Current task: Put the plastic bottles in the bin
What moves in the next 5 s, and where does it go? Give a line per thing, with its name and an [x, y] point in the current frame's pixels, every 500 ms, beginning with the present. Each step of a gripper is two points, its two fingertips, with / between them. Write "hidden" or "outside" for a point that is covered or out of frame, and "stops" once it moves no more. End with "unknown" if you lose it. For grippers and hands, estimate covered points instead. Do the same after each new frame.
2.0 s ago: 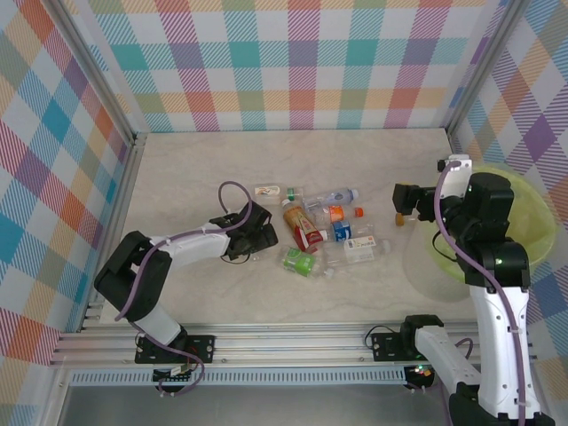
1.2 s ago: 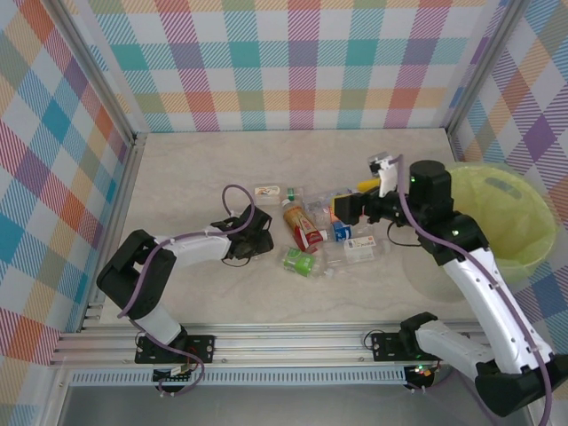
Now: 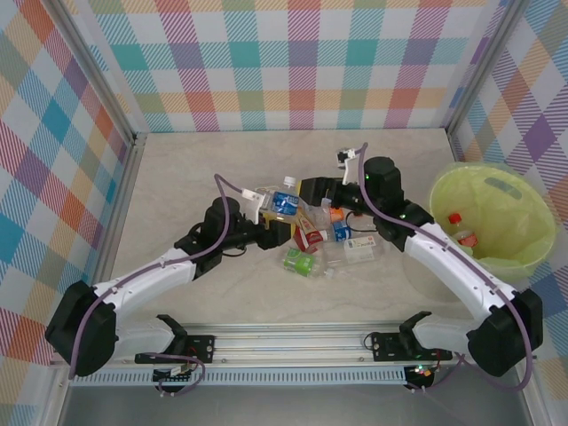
blue-label water bottle: [283, 209] [296, 208] [301, 207] [311, 205] [330, 199] [358, 193] [405, 181] hidden hidden [462, 241] [465, 243]
robot's left gripper: [283, 221]/[294, 227] [297, 219]/[307, 227] [300, 219]/[309, 228] [301, 217]/[313, 228] [286, 205]/[307, 219] [261, 201]/[288, 208] [263, 206]/[290, 211] [268, 204]/[294, 209] [271, 205]/[298, 209] [269, 207]/[296, 209] [267, 211]/[293, 210]
robot's right gripper: [299, 185]/[320, 184] [298, 179]/[313, 181] [299, 176]/[306, 177] [301, 175]/[308, 176] [309, 176]/[316, 176] [361, 159]/[372, 158] [417, 146]/[432, 145] [493, 126]/[510, 130] [526, 154]/[542, 158] [470, 155]/[509, 160] [412, 154]/[448, 150]

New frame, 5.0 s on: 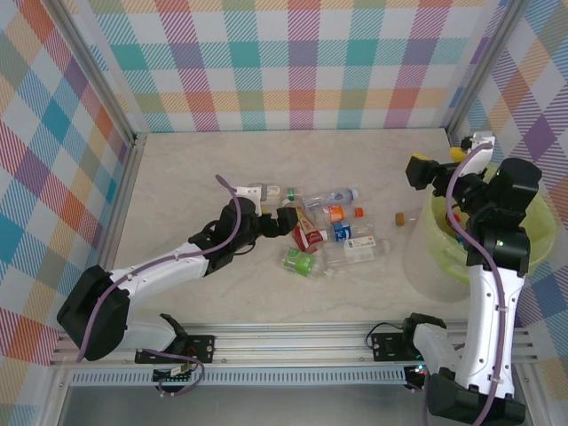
clear bottle with white label: [357, 251] [357, 251] [356, 251] [355, 251] [354, 249] [352, 245] [372, 231] [427, 202] [482, 173] hidden hidden
robot's left gripper: [267, 211]/[293, 210] [263, 212]/[289, 210] [255, 218]/[281, 213] [251, 222]/[277, 216] [250, 222]/[276, 216] [250, 222]/[276, 216] [245, 220]/[272, 213] [243, 218]/[270, 211] [247, 217]/[275, 211] stops
robot's right gripper: [413, 154]/[450, 150] [340, 177]/[366, 163] [334, 250]/[347, 223] [341, 264]/[347, 237] [340, 272]/[342, 246] [341, 268]/[341, 249] [330, 218]/[340, 196] [384, 154]/[413, 137] [457, 162]/[495, 158] [448, 166]/[483, 166] [436, 168]/[483, 168]

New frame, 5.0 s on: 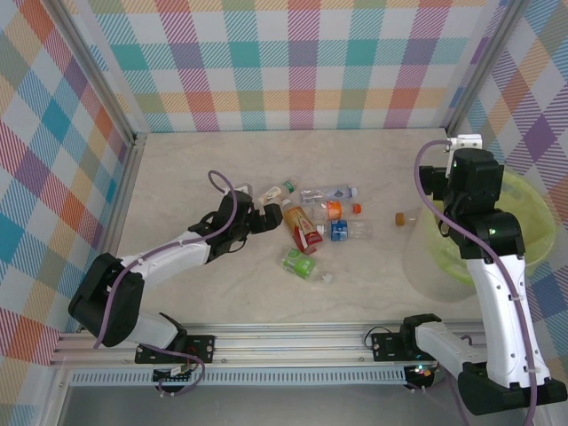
green-label bottle: [304, 265] [304, 265] [304, 265] [304, 265] [301, 265] [304, 253] [341, 209] [400, 170] hidden hidden hidden
robot's left gripper: [248, 217]/[275, 211] [248, 213]/[276, 210] [235, 216]/[263, 209] [229, 219]/[257, 210] [228, 221]/[256, 211] [226, 221]/[254, 210] [226, 220]/[254, 209] [228, 219]/[255, 209] [227, 218]/[254, 208] [227, 212]/[255, 203] [231, 208]/[259, 202]
robot's right gripper: [435, 168]/[482, 167] [370, 176]/[405, 166] [305, 250]/[325, 228] [289, 276]/[306, 251] [291, 282]/[304, 261] [291, 263]/[299, 249] [316, 216]/[329, 202] [400, 163]/[421, 155] [485, 165]/[509, 166] [499, 180]/[548, 186] [472, 179]/[520, 186]

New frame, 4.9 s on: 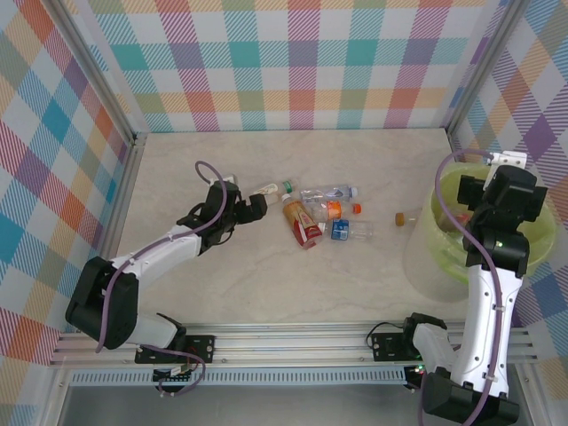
clear bottle with green neck band: [272, 192] [272, 192] [272, 192] [272, 192] [272, 192] [272, 192] [274, 176] [288, 166] [319, 182] [326, 185] [331, 187]
robot's left gripper: [230, 208]/[258, 201] [234, 203]/[264, 201] [239, 190]/[267, 196] [251, 181]/[273, 197] [253, 190]/[269, 205] [253, 198]/[264, 209] [252, 191]/[265, 198] [289, 185]/[298, 194] [314, 201]/[320, 213] [317, 204]/[323, 216] [316, 202]/[324, 219]
robot's right gripper: [480, 180]/[529, 187] [436, 174]/[478, 179] [403, 177]/[432, 173] [400, 181]/[428, 176] [398, 185]/[425, 179] [398, 184]/[424, 179] [387, 182]/[407, 176] [348, 172]/[365, 169] [326, 168]/[338, 163] stops

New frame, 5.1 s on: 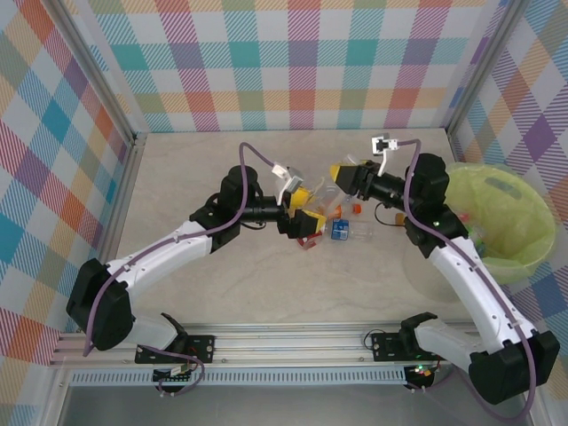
clear bottle with white label: [460, 228] hidden hidden hidden hidden [441, 234] hidden [446, 224] hidden hidden hidden
green-label bottle: [470, 235] hidden hidden hidden hidden hidden hidden [458, 233] [460, 233] hidden [461, 233]
clear bottle with green neck band: [332, 187] [406, 185] [458, 188] hidden hidden hidden hidden hidden hidden hidden hidden
orange-label bottle with gold cap: [421, 216] [421, 216] [421, 216] [421, 216] [421, 216] [421, 216] [414, 203] [406, 191] [399, 184] [388, 182] [377, 182]
bin with yellow-green liner: [483, 229] [483, 229] [488, 230] [488, 230] [487, 230] [466, 225] [467, 227] [468, 227] [472, 228] stops
robot's left gripper: [314, 199]/[325, 220] [291, 191]/[312, 210] [282, 185]/[307, 201] [282, 185]/[307, 201] [281, 188]/[307, 202] [270, 187]/[298, 199] [266, 190]/[294, 200] [265, 191]/[293, 200] [259, 193]/[287, 200] [258, 196]/[286, 203] [247, 198]/[276, 204]
robot's right gripper: [331, 167]/[338, 165] [385, 170]/[400, 167] [442, 168]/[463, 167] [486, 175]/[509, 178] [473, 198]/[519, 195] [412, 188]/[452, 176] [396, 182]/[435, 173] [321, 191]/[352, 184] [363, 191]/[397, 193] [335, 179]/[367, 180] [334, 165]/[364, 170]

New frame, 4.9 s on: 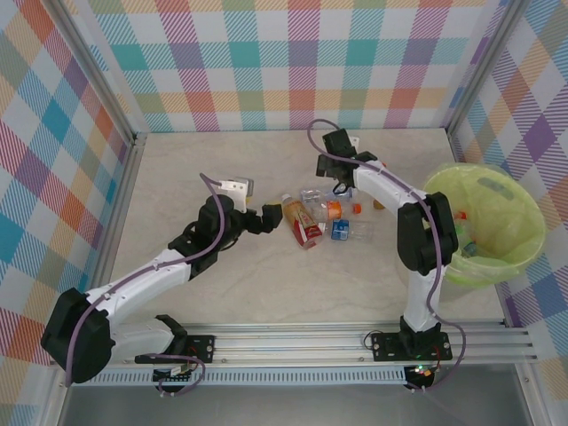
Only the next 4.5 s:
blue-label water bottle: [465, 248] [465, 248] [465, 248] [465, 248] hidden [493, 252] [493, 252] [493, 252] [493, 252] hidden
green-label bottle: [461, 233] [461, 233] [461, 233] [461, 233] hidden [485, 240] [485, 240] [485, 240] [485, 240] hidden
orange-label bottle with gold cap: [378, 182] [368, 183] [365, 183] [370, 182] [375, 181] [379, 180] [380, 179] [379, 179] [375, 179] [374, 166]
bin with yellow-green liner: [474, 230] [474, 230] [474, 230] [474, 230] [475, 230] [494, 236] [501, 238] stops
robot's right gripper: [328, 166]/[358, 170] [360, 160]/[388, 169] [352, 160]/[377, 165] [345, 156]/[372, 157] [344, 164]/[375, 167] [386, 195]/[421, 203] [373, 189]/[407, 192] [361, 171]/[390, 172] [363, 181]/[382, 181] [363, 170]/[379, 170]

